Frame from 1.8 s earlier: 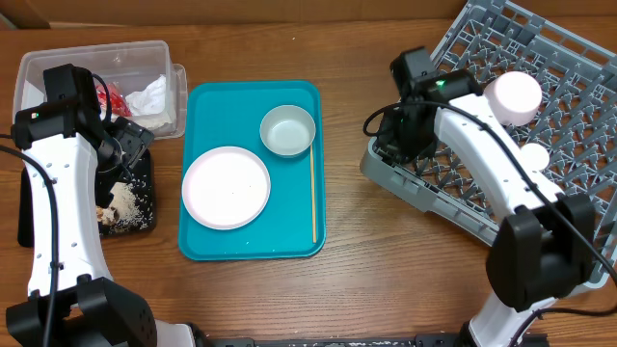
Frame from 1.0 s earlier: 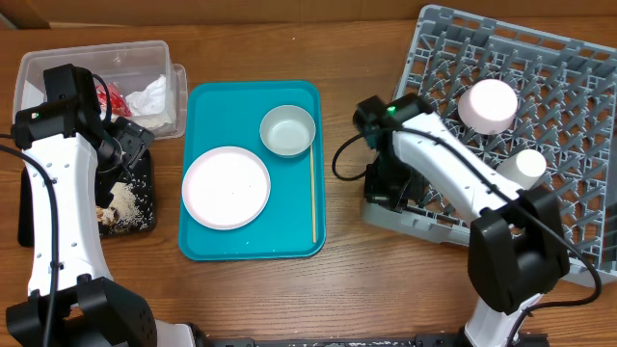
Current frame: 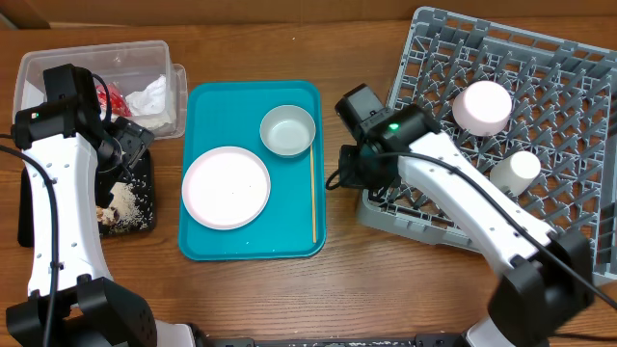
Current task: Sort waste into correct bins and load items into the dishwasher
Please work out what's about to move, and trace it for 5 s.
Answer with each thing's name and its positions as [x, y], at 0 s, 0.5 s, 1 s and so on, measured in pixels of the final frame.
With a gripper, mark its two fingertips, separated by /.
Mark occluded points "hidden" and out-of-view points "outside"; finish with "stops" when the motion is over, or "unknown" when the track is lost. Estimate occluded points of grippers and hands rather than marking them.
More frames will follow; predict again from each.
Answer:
white cup: [516, 173] [519, 173] [526, 170] stops
robot's right gripper: [366, 183]/[366, 183] [379, 203]/[380, 203] [397, 212]/[397, 212] [404, 209]/[404, 209] [392, 210]/[392, 210] [393, 210]/[393, 210] [398, 220]/[398, 220] [403, 222]/[403, 222] [335, 162]/[381, 168] [271, 155]/[320, 161] [256, 182]/[292, 190]

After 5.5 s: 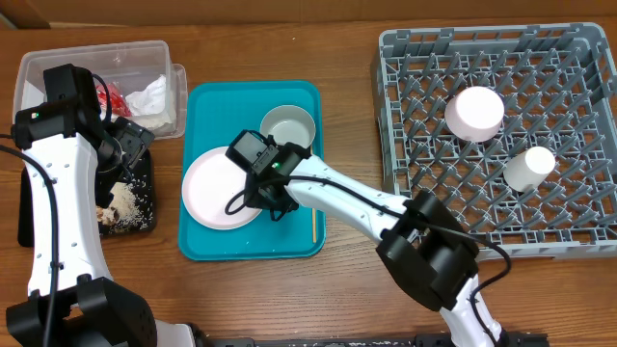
pink plate: [226, 188] [229, 195] [232, 202] [285, 157] [382, 65] [431, 38] [441, 57] [433, 68] stops
robot's right gripper: [262, 200]/[280, 204] [266, 205]/[281, 208] [277, 209]/[277, 209] [315, 171]/[315, 171] [453, 65]/[453, 65] [506, 43]/[506, 43] [495, 61]/[495, 61] [461, 65]/[490, 76] [391, 36]/[440, 65] [279, 103]/[330, 102] [262, 150]/[304, 132]

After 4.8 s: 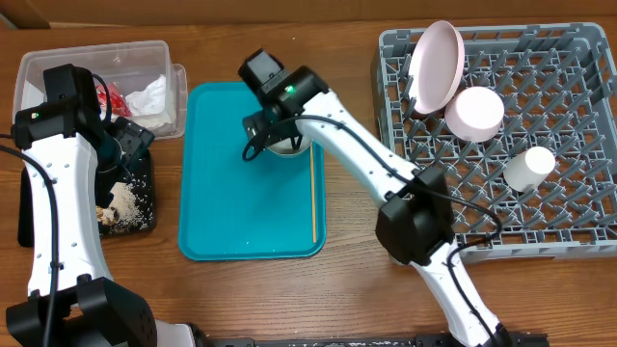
grey bowl: [287, 131] [288, 131] [293, 134] [299, 138] hidden [555, 147] [521, 154] [475, 165] [481, 176] [490, 196] [499, 208]
robot's right gripper: [265, 143]/[309, 128] [263, 163]/[289, 149] [277, 162]/[288, 156] [288, 157]/[288, 157] [374, 93]/[374, 93] [574, 109]/[574, 109] [492, 134]/[492, 134] [478, 143]/[478, 144] [493, 149]/[493, 150] [509, 161]/[513, 177] [546, 178]/[555, 195]

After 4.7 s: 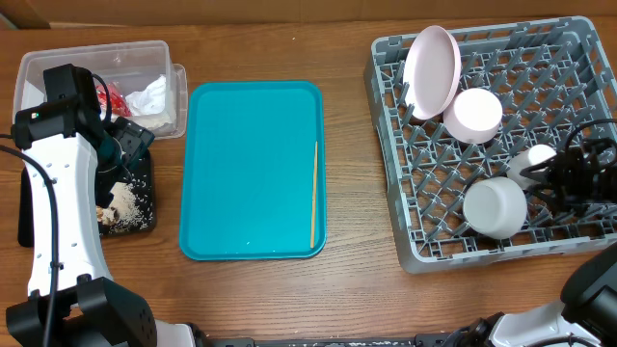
wooden chopstick: [314, 195] [314, 195] [314, 195] [314, 195] [314, 195] [314, 195] [314, 195] [314, 195] [309, 194] [305, 166] [326, 120]
robot's right gripper: [525, 170]/[532, 186] [542, 178]/[552, 193] [506, 208]/[506, 208] [528, 214]/[528, 214] [538, 216]/[538, 216] [434, 155]/[449, 166] [307, 195]/[330, 197] [307, 203]/[327, 203] [303, 205]/[314, 205] [317, 198]/[318, 198] [362, 98]/[362, 98]

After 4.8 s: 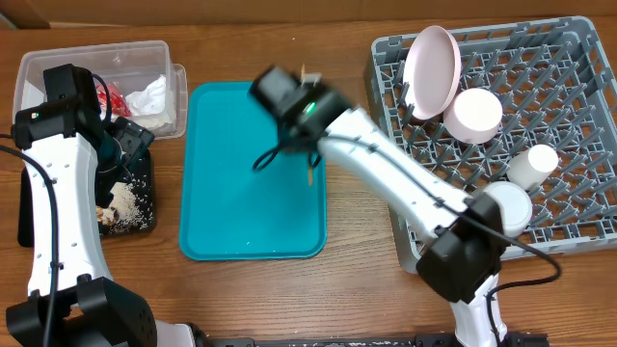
wooden chopstick: [307, 124] [356, 113] [405, 101] hidden hidden hidden hidden hidden hidden hidden hidden
robot's right gripper: [323, 132]/[323, 132] [419, 91]/[419, 91] [406, 108]/[419, 109] [408, 111]/[431, 115] [458, 161]/[486, 170] [453, 232]/[502, 261] [453, 226]/[500, 258] [441, 196]/[487, 202] [438, 193]/[482, 190] [464, 189]/[509, 194] [468, 191]/[518, 196]

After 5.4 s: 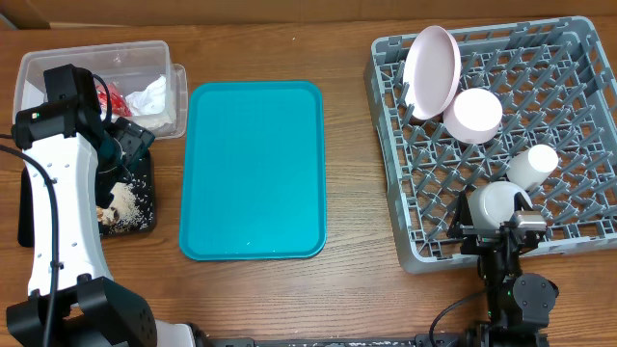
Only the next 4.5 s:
robot's left gripper: [113, 194]/[143, 150] [113, 194]/[143, 150] [123, 209]/[160, 170] [182, 200]/[227, 190] [183, 206]/[230, 205] [169, 208]/[219, 205] [164, 205]/[216, 203] stops

